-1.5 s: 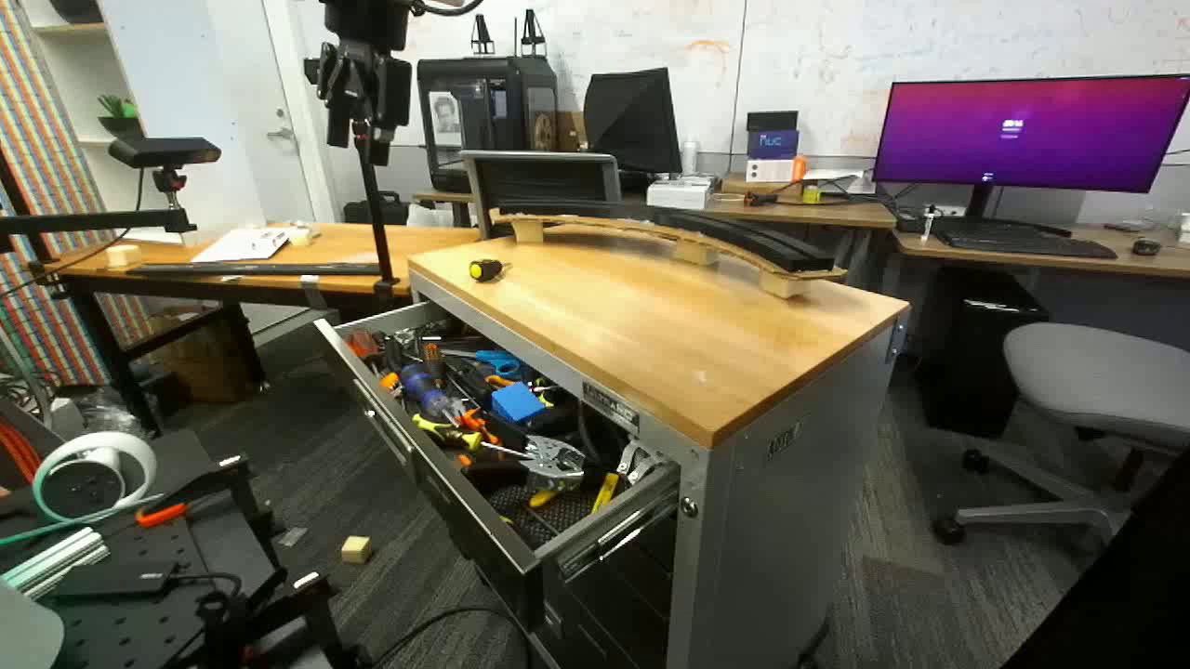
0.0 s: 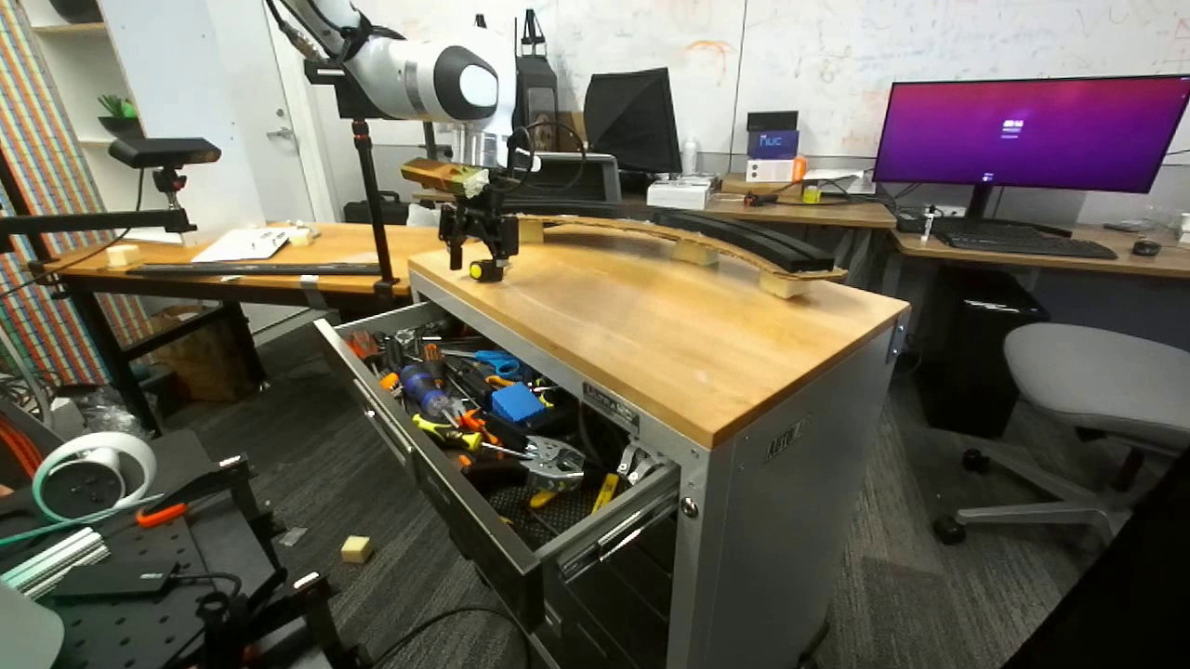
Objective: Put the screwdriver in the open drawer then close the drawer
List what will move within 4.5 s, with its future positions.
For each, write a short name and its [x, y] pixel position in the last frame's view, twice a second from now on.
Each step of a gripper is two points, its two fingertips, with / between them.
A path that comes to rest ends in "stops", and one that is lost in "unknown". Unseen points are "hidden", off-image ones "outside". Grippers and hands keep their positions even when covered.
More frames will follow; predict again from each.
yellow and black stubby screwdriver: [485, 269] [466, 270] [447, 271] [421, 278] [413, 330] [415, 359] [420, 356] [454, 345] hidden hidden
black metal tool drawer: [496, 427] [496, 427] [496, 427] [496, 427] [496, 427] [496, 427] [502, 425] [527, 413] [555, 403] [566, 398]
gripper: [497, 281]/[459, 271] [497, 276]/[480, 273] [475, 280]/[459, 278] [430, 285]/[410, 282] [429, 310]/[385, 303] [381, 370]/[339, 348] [352, 393]/[342, 376] [388, 370]/[386, 368] [451, 352]/[450, 352] [475, 358]/[474, 358]

